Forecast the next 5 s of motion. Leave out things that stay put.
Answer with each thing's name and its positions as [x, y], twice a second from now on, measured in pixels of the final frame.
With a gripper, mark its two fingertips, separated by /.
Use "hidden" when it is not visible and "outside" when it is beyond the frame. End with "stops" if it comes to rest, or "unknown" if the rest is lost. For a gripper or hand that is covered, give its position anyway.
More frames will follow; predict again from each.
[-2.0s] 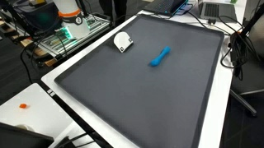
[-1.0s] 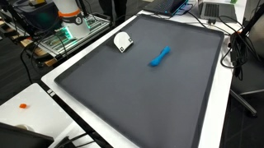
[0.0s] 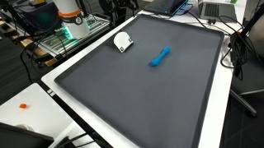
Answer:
white dough scraper: [123, 42] [123, 42] [123, 42] [123, 42] [123, 42] [123, 42] [124, 42] [125, 41] [127, 40] [134, 36] [148, 26]
gripper: [118, 18]/[133, 16] [116, 25]/[131, 26] [116, 29]/[130, 31] [116, 33]/[130, 35] [117, 34]/[131, 36] [119, 36]/[130, 38] [120, 37]/[130, 39] [124, 39]/[127, 39] [128, 39]/[128, 39] [134, 34]/[135, 34] [145, 22]/[146, 22]

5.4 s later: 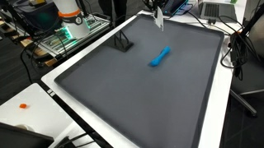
white dough scraper: [159, 18] [165, 25] [169, 32] [170, 33] [171, 34] [172, 39] [172, 42] [172, 43] [172, 45] [171, 46] [170, 47]
gripper: [156, 17]/[157, 17] [162, 25]/[162, 24] [165, 31]/[166, 31] [166, 31]/[166, 31] [167, 33]/[167, 33] [167, 39]/[168, 39] [168, 42]/[168, 42] [168, 43]/[169, 43] [168, 44]/[168, 44] [167, 45]/[168, 45] [167, 47]/[167, 46]

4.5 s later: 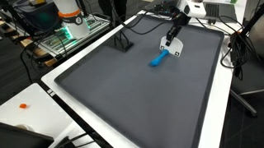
white dough scraper: [171, 46] [170, 47] [169, 47] [168, 47] [168, 47] [168, 45] [169, 43] [169, 42] [168, 44] [165, 47] [164, 49]
gripper: [167, 46]/[168, 45] [167, 47]/[167, 46] [166, 47]/[166, 47] [165, 47]/[165, 47] [163, 47]/[164, 46] [162, 46]/[162, 46] [164, 43]/[164, 43] [165, 41]/[166, 41] [164, 43]/[164, 43] [161, 46]/[161, 46] [160, 48]/[160, 47]

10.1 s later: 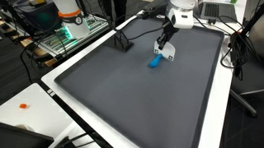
white dough scraper: [165, 50] [167, 51] [168, 50] [169, 48] [167, 50] [164, 53] [161, 54] [160, 54] [159, 53] [157, 52] [157, 51]
gripper: [160, 49]/[160, 49] [163, 50]/[163, 50] [164, 49]/[165, 48] [165, 46]/[165, 46] [162, 50]/[162, 49] [159, 52]/[160, 52] [156, 53]/[157, 52] [156, 53]/[156, 53] [154, 52]/[155, 52] [152, 51]/[153, 50] [152, 50]/[153, 50]

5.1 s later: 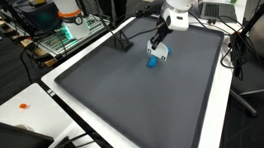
white dough scraper: [158, 50] [158, 50] [158, 51] [158, 53] [157, 54] [156, 55] [156, 56] [155, 55] [153, 54] [151, 52] [151, 46]
gripper: [153, 49]/[153, 49] [154, 48]/[154, 48] [153, 50]/[153, 50] [153, 52]/[153, 52] [153, 53]/[153, 53] [152, 55]/[152, 55] [151, 55]/[152, 55] [151, 55]/[151, 55] [149, 53]/[149, 53] [146, 51]/[146, 51] [146, 45]/[146, 45]

